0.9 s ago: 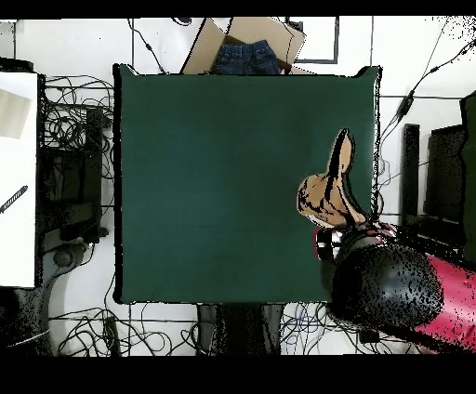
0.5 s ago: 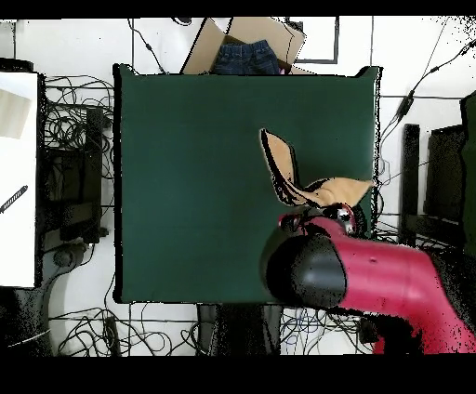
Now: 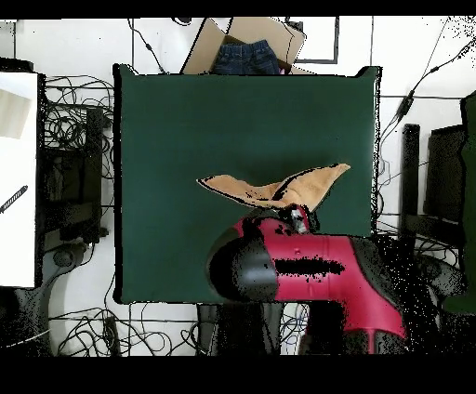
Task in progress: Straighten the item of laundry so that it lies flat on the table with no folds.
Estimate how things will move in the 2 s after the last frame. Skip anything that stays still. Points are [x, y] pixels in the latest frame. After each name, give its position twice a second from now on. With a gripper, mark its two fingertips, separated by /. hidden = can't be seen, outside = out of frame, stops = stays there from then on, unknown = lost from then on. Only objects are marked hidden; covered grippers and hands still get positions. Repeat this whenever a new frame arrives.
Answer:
tan cloth: [277, 190] [275, 193] [278, 197] [292, 201] [307, 204]
gripper: [281, 208]/[281, 208] [280, 211]/[280, 211] [285, 215]/[285, 215] [312, 226]/[312, 226] [343, 241]/[343, 241]

